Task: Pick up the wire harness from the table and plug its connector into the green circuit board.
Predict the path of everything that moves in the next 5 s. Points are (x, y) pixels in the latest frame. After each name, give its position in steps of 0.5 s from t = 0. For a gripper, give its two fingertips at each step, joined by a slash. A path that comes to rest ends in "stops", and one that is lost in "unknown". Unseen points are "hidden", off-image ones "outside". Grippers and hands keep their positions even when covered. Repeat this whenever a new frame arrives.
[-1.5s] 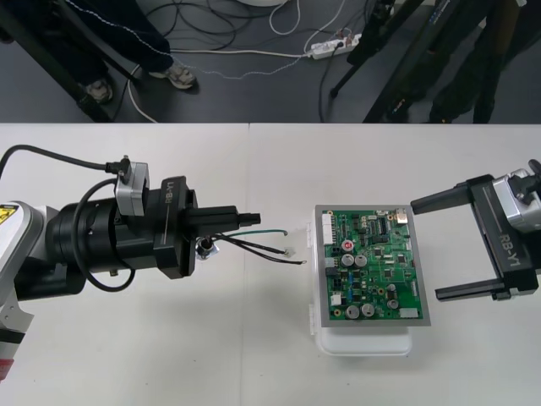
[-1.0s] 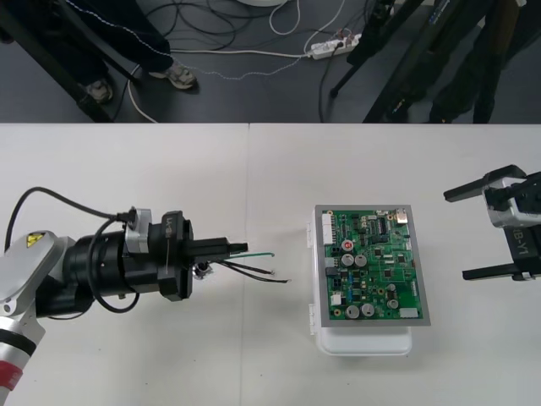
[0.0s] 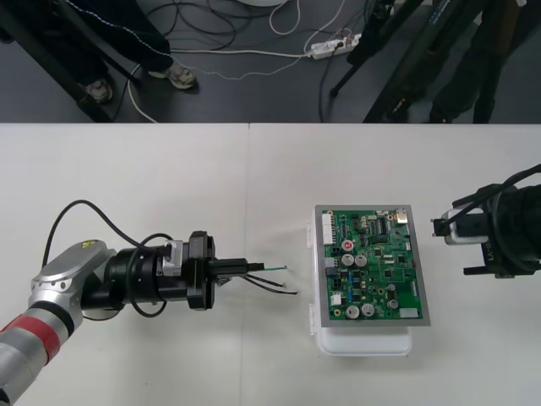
wire harness: (252, 277) (260, 278) (269, 279) (278, 279) (284, 280) (286, 281) stops
robot's left gripper: (241, 272)/(241, 271) (261, 270)/(260, 268) (271, 270)/(271, 269) (282, 269)/(282, 268) (291, 270)/(291, 269) (295, 273)/(295, 272) (299, 275)/(299, 274) stops
robot's right gripper: (465, 262)/(456, 205) (450, 271)/(440, 216) (439, 280)/(431, 226) (433, 293)/(422, 240) (426, 293)/(420, 241) (418, 298)/(411, 246) (417, 294)/(410, 241) stops

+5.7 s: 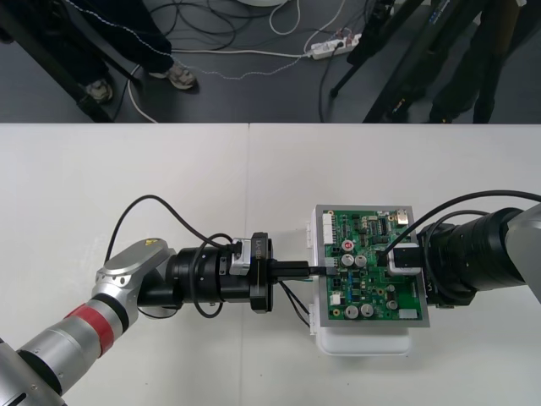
wire harness: (290, 282) (290, 282) (290, 282) (289, 282) (287, 282) (280, 285) (277, 286) (280, 285) (284, 284) (286, 283) (288, 284)
robot's left gripper: (303, 276)/(303, 275) (303, 276)/(303, 275) (303, 276)/(303, 275) (303, 275)/(303, 274) (301, 273)/(301, 272) (283, 278)/(283, 277) (283, 279)/(283, 278) (287, 278)/(287, 277) (296, 276)/(296, 275) (299, 276)/(299, 274) (302, 278)/(301, 276)

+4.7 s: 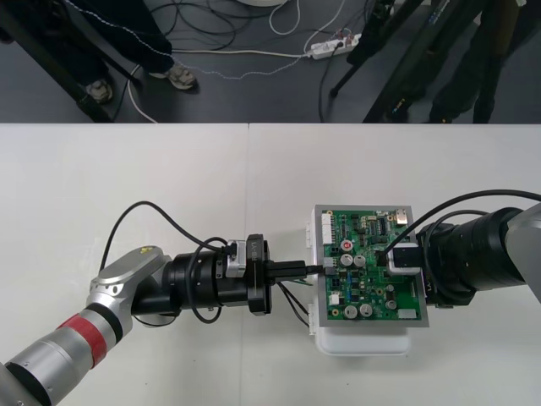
robot's left gripper: (300, 275)/(300, 274) (302, 278)/(302, 277) (303, 278)/(302, 277) (306, 277)/(306, 276) (311, 276)/(310, 275) (311, 277)/(311, 275) (312, 288)/(309, 258) (226, 257)/(223, 209) (128, 194)/(132, 139) (73, 148)/(80, 69) (86, 138)/(90, 63)
robot's right gripper: (416, 293)/(409, 241) (416, 293)/(409, 241) (416, 293)/(409, 241) (416, 293)/(409, 241) (416, 293)/(409, 241) (416, 294)/(409, 241) (417, 294)/(410, 241) (447, 296)/(434, 243) (466, 269)/(457, 210) (475, 248)/(466, 178) (481, 249)/(465, 172)

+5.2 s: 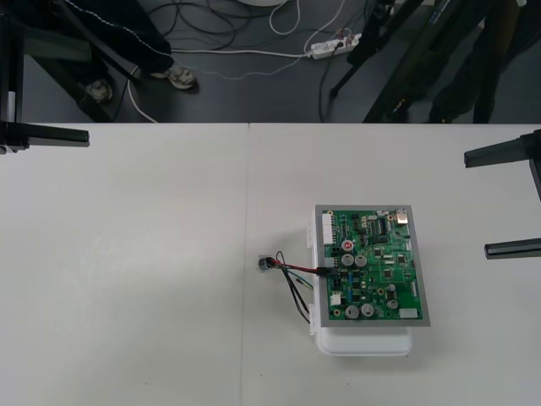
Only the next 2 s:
robot's right gripper: (482, 242)/(465, 162) (481, 231)/(464, 151) stops

